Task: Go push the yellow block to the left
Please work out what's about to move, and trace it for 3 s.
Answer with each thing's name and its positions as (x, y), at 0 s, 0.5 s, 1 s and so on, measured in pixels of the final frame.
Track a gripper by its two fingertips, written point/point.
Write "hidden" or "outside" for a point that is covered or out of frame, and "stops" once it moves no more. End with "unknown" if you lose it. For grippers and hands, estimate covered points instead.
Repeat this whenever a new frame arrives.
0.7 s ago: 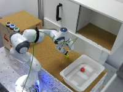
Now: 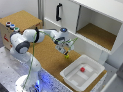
yellow block: (67, 57) (67, 57) hidden hidden hidden hidden (63, 55)
gripper: (70, 50)/(65, 46) (71, 52)/(65, 49) (71, 55)/(65, 52) (73, 57)/(69, 55) (71, 56)/(70, 56) (69, 55)/(68, 55) (66, 54)/(66, 54)

